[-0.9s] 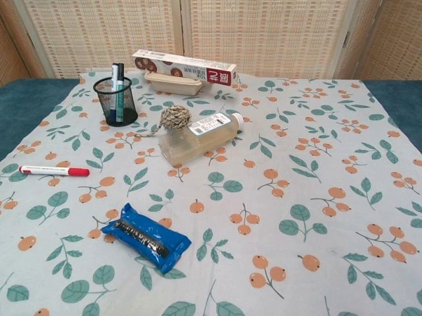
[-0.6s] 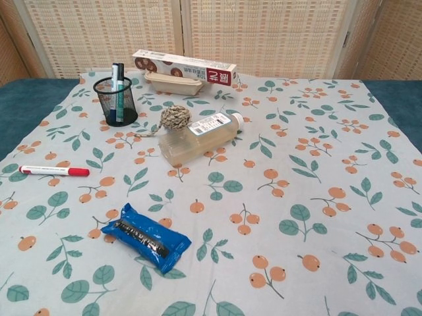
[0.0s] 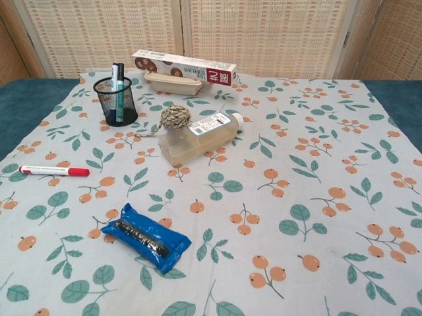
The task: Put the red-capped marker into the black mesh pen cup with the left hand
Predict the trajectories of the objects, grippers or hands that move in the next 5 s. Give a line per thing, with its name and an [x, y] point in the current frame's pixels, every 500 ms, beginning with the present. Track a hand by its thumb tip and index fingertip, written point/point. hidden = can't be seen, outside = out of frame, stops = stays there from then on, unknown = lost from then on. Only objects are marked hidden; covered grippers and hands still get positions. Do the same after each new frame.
left robot hand: outside outside [0, 142]/[15, 103] [30, 149]/[54, 119] [52, 165]/[73, 141] [60, 173]/[78, 153] [65, 176]/[81, 161] [69, 175]/[82, 164] [67, 175]/[79, 168] [66, 177]/[79, 169] [64, 176]/[76, 167]

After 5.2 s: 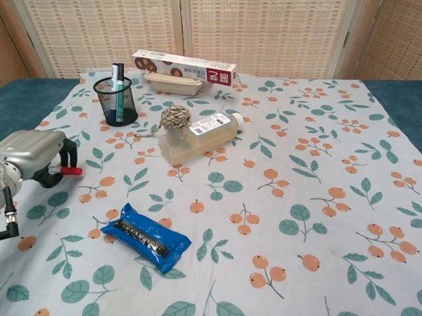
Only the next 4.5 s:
red-capped white marker: [47, 169] [53, 112] [81, 18] [106, 22] [118, 43] [119, 67] [123, 88] stops
left robot hand: [61, 174]/[74, 166] [65, 114]/[76, 103] [74, 0]/[83, 0] [100, 5]/[108, 0] [114, 31]/[119, 18] [115, 49]/[119, 32] [112, 52]/[117, 29] [86, 37]/[107, 9] outside outside

